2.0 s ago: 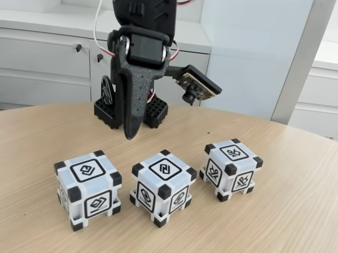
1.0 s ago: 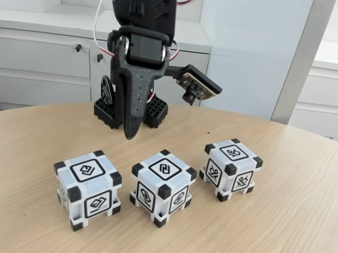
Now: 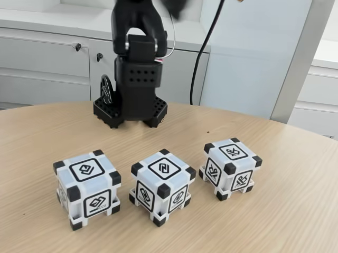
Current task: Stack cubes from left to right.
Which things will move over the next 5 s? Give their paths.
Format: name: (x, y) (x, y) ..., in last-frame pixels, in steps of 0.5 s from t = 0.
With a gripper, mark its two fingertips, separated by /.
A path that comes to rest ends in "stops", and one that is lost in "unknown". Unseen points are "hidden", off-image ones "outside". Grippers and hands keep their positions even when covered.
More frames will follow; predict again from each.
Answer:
black robot gripper: (173, 16)/(176, 18) (180, 54)/(199, 53) (187, 92)/(222, 88) (194, 130)/(245, 123) (187, 133)/(245, 127) (179, 137)/(245, 130) (172, 140)/(245, 133) (182, 138)/(261, 125) (187, 154)/(268, 138) (208, 160)/(283, 140) (218, 160)/(288, 139)

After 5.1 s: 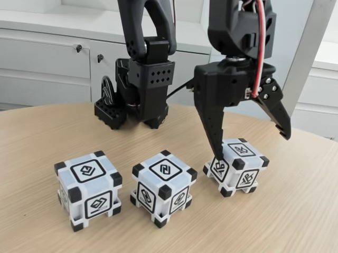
white cube with black corners: (236, 166) (234, 167) (233, 166) (218, 161) (178, 150) (138, 138) (104, 129) (88, 126) (84, 125) (80, 129) (78, 139)
black robot gripper: (220, 160)/(288, 139) (213, 162)/(272, 150) (211, 160)/(258, 158) (198, 152)/(240, 155) (168, 138)/(192, 144) (138, 124)/(145, 133) (110, 113)/(104, 125) (95, 111)/(85, 123) (92, 109)/(81, 121) (89, 114)/(75, 128) (87, 126)/(73, 141)

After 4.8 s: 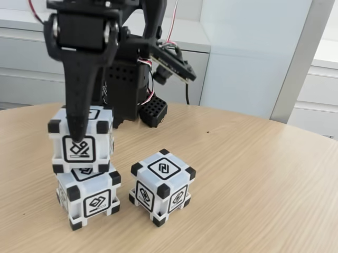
white cube with black corners: (82, 139) (73, 139) (68, 143) (70, 146) (84, 149) (92, 150) (90, 150) (88, 149) (92, 150) stops
black robot gripper: (90, 126)/(77, 142) (83, 125)/(66, 141) (79, 128)/(61, 146) (80, 131)/(67, 150) (88, 133)/(86, 152) (93, 134)/(93, 154) (92, 134)/(87, 156) (91, 133)/(81, 157) (119, 119)/(127, 138) (160, 111)/(231, 105) (170, 124)/(257, 131)

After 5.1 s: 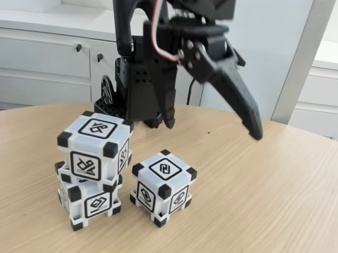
white cube with black corners: (88, 189) (88, 189) (88, 189) (88, 189) (88, 189) (87, 190) (86, 191) (84, 196) (82, 200) (82, 203) (85, 204)
white cube with black corners: (163, 187) (163, 187) (163, 187) (161, 186) (143, 169) (142, 162) (144, 166) (147, 174) (147, 184) (152, 189) (175, 188)
white cube with black corners: (95, 150) (95, 150) (95, 150) (94, 150) (91, 149) (89, 148) (82, 152) (73, 159) (69, 163) (69, 165) (77, 166)
black robot gripper: (170, 128)/(258, 139) (150, 135)/(220, 163) (138, 140)/(196, 182) (137, 145)/(186, 191) (132, 151)/(161, 184) (132, 146)/(158, 178) (137, 150)/(160, 180) (142, 158)/(164, 187) (142, 166)/(164, 196) (148, 170)/(167, 201) (168, 168)/(194, 198)

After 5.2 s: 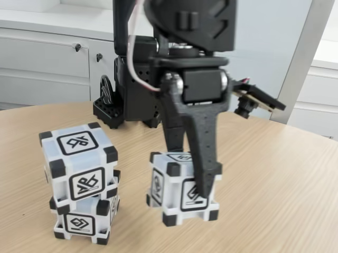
white cube with black corners: (184, 187) (219, 137) (170, 98) (96, 89) (90, 69) (84, 68) (75, 74) (61, 70) (38, 53) (57, 97) (64, 103)
black robot gripper: (176, 168)/(204, 197) (198, 121)/(248, 137) (157, 86)/(191, 94) (108, 80)/(107, 86) (106, 60)/(102, 64) (101, 61)/(94, 66) (94, 67)/(82, 74) (83, 63)/(61, 70) (66, 44)/(28, 47) (76, 88)/(60, 104) (81, 96)/(69, 113)

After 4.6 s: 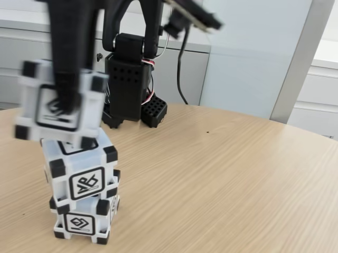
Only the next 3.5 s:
white cube with black corners: (62, 103) (65, 103) (66, 103) (59, 118) (53, 131) stops
black robot gripper: (79, 95)/(68, 113) (81, 96)/(70, 113) (83, 96)/(72, 113) (84, 96)/(68, 113) (84, 96)/(65, 112) outside outside (153, 67)/(156, 72)

